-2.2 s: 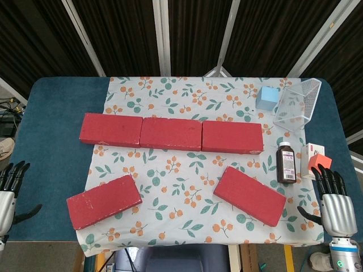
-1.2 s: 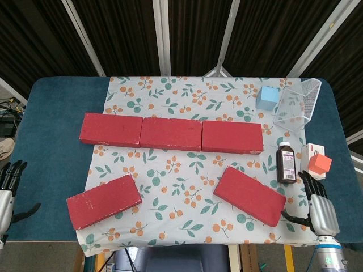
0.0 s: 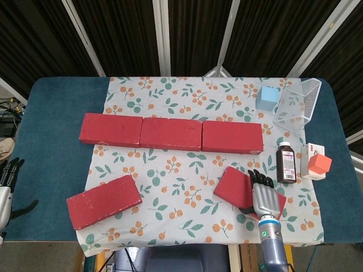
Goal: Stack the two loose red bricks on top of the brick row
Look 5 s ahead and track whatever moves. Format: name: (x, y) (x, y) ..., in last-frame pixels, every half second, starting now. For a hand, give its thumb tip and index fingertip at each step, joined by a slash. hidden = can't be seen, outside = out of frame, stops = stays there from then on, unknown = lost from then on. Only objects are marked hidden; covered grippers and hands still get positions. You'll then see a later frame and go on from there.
red brick: (250, 196) (250, 195) (251, 194) (250, 187) (250, 175) (226, 135) (207, 125) (202, 128) (201, 129) stops
left robot hand: (38, 201)/(24, 160) (37, 199)/(23, 159) (38, 199)/(24, 159) (37, 199)/(23, 159) (36, 198)/(22, 158) (31, 198)/(14, 158) stops
right robot hand: (239, 209)/(248, 170) (237, 206)/(247, 169) (239, 207)/(249, 170) (240, 201)/(249, 165) (239, 192)/(248, 154) (220, 155)/(214, 114) (203, 144)/(196, 106) (198, 145)/(192, 108) (198, 146)/(192, 110) stops

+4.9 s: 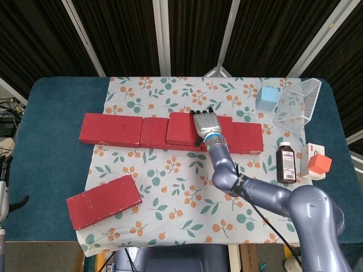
right robot hand: (196, 146)/(191, 111) (196, 146)/(191, 112) (197, 146)/(191, 112) (197, 146)/(191, 112) (197, 147)/(191, 113) (197, 147)/(192, 112) (198, 147)/(192, 112) (199, 147)/(192, 111) (199, 148)/(191, 110) (209, 152)/(202, 110) (253, 172)/(255, 128)

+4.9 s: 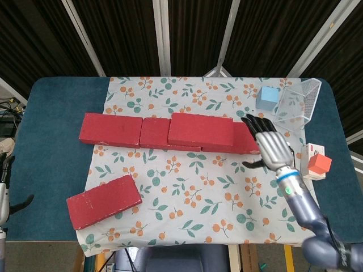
red brick: (104, 202) (104, 202) (104, 202) (104, 202) (104, 202) (104, 202) (104, 202) (104, 202) (102, 197) (98, 177) (105, 146)
left robot hand: (33, 195)/(15, 156) (46, 195)/(28, 154) (69, 197)/(62, 151) (91, 207)/(94, 164) (103, 216)/(105, 176) (103, 220)/(105, 182) (105, 221)/(107, 182) (105, 220)/(107, 181) (103, 214)/(106, 177) (100, 195)/(103, 157) (103, 163)/(113, 126)
right robot hand: (243, 163)/(241, 118) (285, 200)/(297, 158) (290, 205)/(305, 164) (291, 203)/(307, 163) (291, 203)/(307, 163) (292, 203)/(309, 163) (292, 202)/(311, 162) (293, 201)/(311, 161) (293, 200)/(312, 161) (293, 200)/(312, 161) (294, 197)/(314, 160)

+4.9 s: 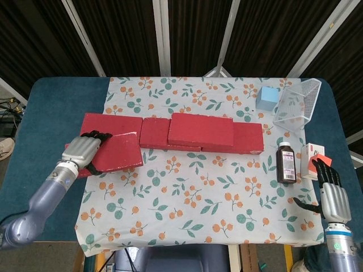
red brick: (104, 155) (108, 108) (131, 110) (132, 116) (133, 120) (134, 124) (136, 125) (137, 126) (139, 127) stops
left robot hand: (102, 173)/(112, 135) (105, 125)/(118, 90) (126, 125)/(143, 94) (127, 129)/(144, 99) (127, 134)/(144, 103) (128, 137)/(145, 107) (130, 137)/(147, 108) (132, 138)/(149, 109) (134, 139)/(151, 110) stops
right robot hand: (293, 198)/(312, 160) (299, 196)/(321, 160) (302, 194)/(323, 159) (302, 194)/(323, 159) (301, 194)/(322, 159) (302, 194)/(324, 159) (303, 193)/(326, 159) (304, 193)/(327, 159) stops

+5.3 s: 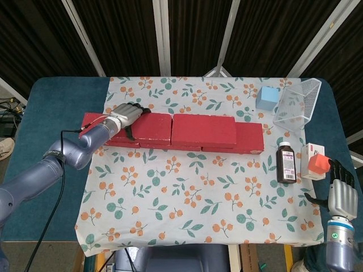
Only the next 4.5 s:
left robot hand: (134, 140)/(151, 112) (136, 139)/(153, 111) (138, 140)/(154, 112) (138, 140)/(154, 112) (138, 140)/(154, 112) (138, 140)/(154, 111) (138, 139)/(155, 109) (138, 136)/(156, 106) (128, 134)/(144, 102) (108, 131)/(120, 97)

